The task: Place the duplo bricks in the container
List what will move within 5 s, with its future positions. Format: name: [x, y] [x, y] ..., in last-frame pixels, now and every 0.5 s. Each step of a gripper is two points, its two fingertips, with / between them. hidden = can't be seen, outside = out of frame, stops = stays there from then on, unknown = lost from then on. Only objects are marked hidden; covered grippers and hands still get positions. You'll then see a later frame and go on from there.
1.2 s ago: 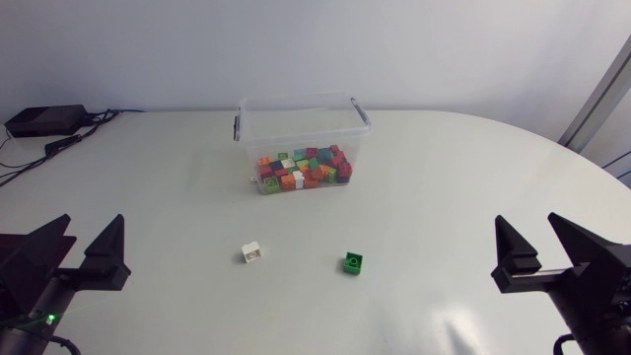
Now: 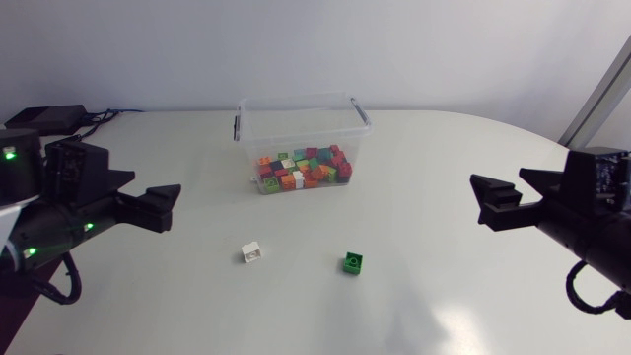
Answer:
green duplo brick: [352, 263] [352, 263] [352, 263] [352, 263] [352, 263] [352, 262] [352, 259] [364, 227] [380, 187] [363, 155] [346, 122]
robot's left gripper: [138, 179]/[186, 194] [198, 205]/[225, 235] [237, 228]/[248, 259] [246, 242]/[252, 262] [244, 259]/[246, 269] [246, 239]/[248, 249] [239, 254]/[241, 264] [238, 253]/[242, 277] [248, 253]/[254, 273] [247, 249]/[250, 257] [246, 173]/[251, 180]
robot's right gripper: [464, 182]/[514, 177] [426, 219]/[466, 201] [387, 249]/[414, 218] [368, 267]/[389, 232] [356, 280]/[369, 246] [350, 286]/[357, 262] [353, 278]/[357, 265] [369, 263]/[373, 248] [377, 207]/[383, 191] [375, 146]/[385, 132] [344, 121]/[355, 112]

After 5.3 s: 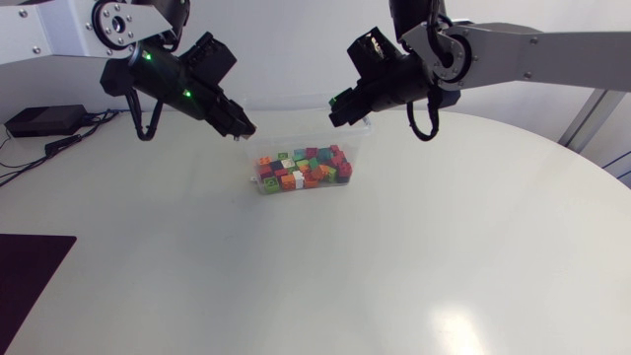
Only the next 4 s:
white duplo brick: [246, 132] [257, 104] [263, 91] [265, 122] [266, 153] [266, 159] stops
green duplo brick: [336, 103] [324, 89] [323, 155] stops
robot's left gripper: [248, 131]/[254, 136] [257, 103]/[264, 107] [263, 89]/[271, 92] [271, 82]/[297, 93] [195, 35]/[238, 49] [98, 55]/[153, 69] [49, 101]/[113, 115] [47, 158]/[109, 167] [71, 206]/[128, 211]
robot's right gripper: [333, 114]/[344, 107] [321, 100]/[332, 95] [323, 109]/[354, 95] [371, 118]/[408, 97] [444, 105]/[498, 80] [524, 120]/[596, 98] [555, 169]/outside [529, 204]/[601, 194] [499, 217]/[558, 214]

